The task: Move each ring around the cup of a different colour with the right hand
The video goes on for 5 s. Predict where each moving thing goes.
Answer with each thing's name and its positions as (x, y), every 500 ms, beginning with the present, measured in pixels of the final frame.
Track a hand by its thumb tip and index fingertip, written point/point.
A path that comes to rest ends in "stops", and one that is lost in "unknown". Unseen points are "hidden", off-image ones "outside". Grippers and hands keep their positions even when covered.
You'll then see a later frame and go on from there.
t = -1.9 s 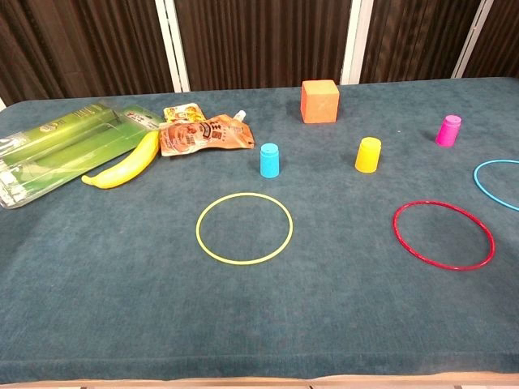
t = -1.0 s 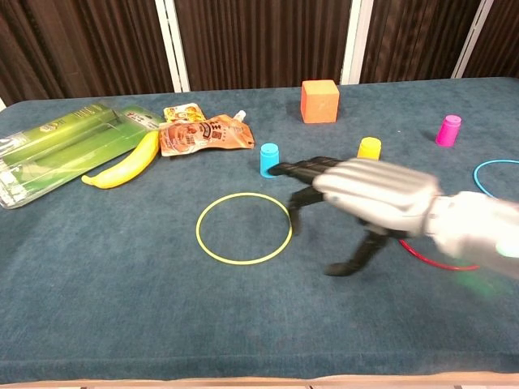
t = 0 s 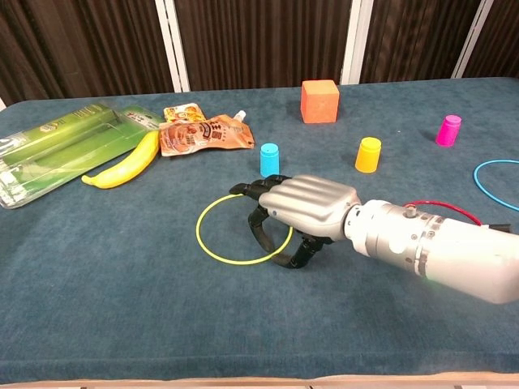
yellow ring: (244, 229) (242, 227) (244, 216) (247, 169) (255, 172) stops
right robot hand: (271, 256)/(272, 252) (268, 258)/(269, 254) (272, 255)/(273, 252) (271, 213)/(271, 209) (280, 193)/(270, 182) (346, 187)/(322, 162) (466, 219)/(444, 198) (510, 261)/(492, 250) (491, 266)/(482, 260) (487, 269)/(483, 266) (485, 268)/(481, 264)

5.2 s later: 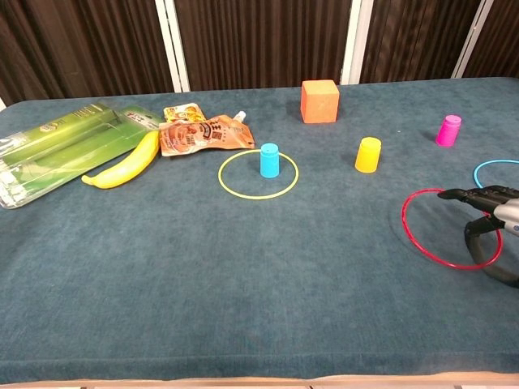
red ring: (452, 229) (420, 180) (367, 148) (349, 165) stops
blue ring: (517, 187) (517, 187) (517, 187) (517, 187) (517, 187) (517, 187) (517, 187) (517, 187) (517, 187) (517, 188) (517, 170)
right robot hand: (484, 267)/(480, 263) (447, 217)/(445, 212) (392, 171)/(386, 165) outside outside outside outside outside outside outside outside

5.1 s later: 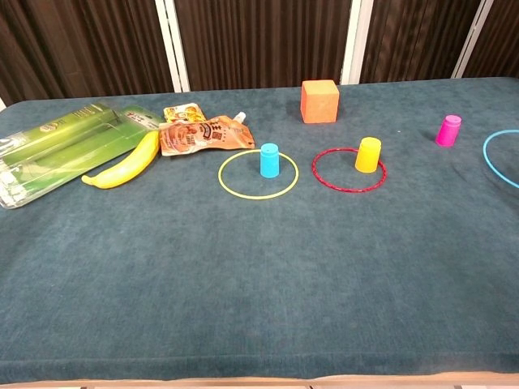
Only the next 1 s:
blue ring: (517, 164) (475, 104) (453, 135)
right robot hand: outside (480, 123)/(479, 119) (477, 146)/(471, 140)

